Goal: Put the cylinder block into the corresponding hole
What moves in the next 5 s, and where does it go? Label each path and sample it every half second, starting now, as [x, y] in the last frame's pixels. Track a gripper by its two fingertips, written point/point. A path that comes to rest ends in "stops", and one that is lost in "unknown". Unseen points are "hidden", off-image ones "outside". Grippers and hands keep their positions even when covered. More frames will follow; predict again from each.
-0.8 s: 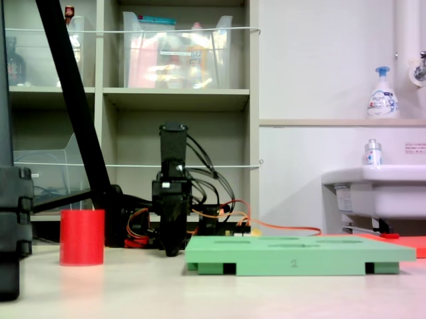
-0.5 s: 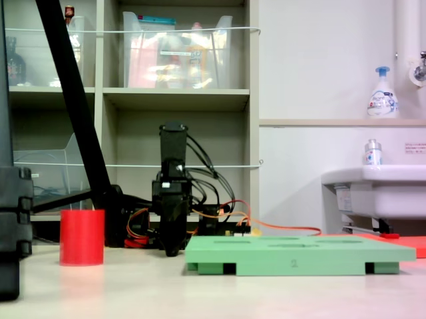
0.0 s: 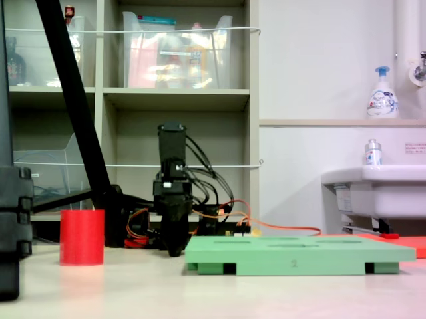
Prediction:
red cylinder block: [82, 237] [82, 237] [82, 237] [82, 237] [82, 237] [82, 237] [79, 237] [129, 226] [192, 213] [256, 199] [278, 211]
black robot gripper: [177, 255]/[173, 255] [140, 190]/[137, 188] [116, 178]/[114, 176] [107, 192]/[91, 195] [101, 214]/[77, 211] [90, 224]/[70, 217] [86, 226]/[67, 221] [131, 216]/[127, 212] [188, 204]/[202, 201] [245, 192]/[277, 190] [269, 203]/[302, 202]

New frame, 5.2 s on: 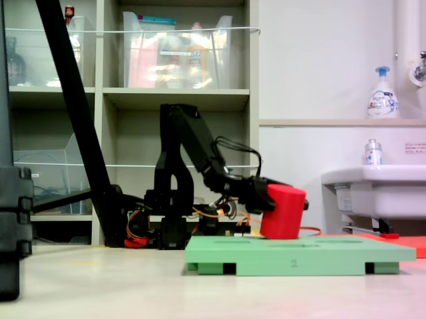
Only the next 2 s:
red cylinder block: [282, 213] [284, 222] [280, 235] stops
black robot gripper: [274, 206]/[307, 205] [276, 216]/[309, 216] [266, 232]/[295, 217] [285, 198]/[289, 195] [220, 144]/[224, 142]

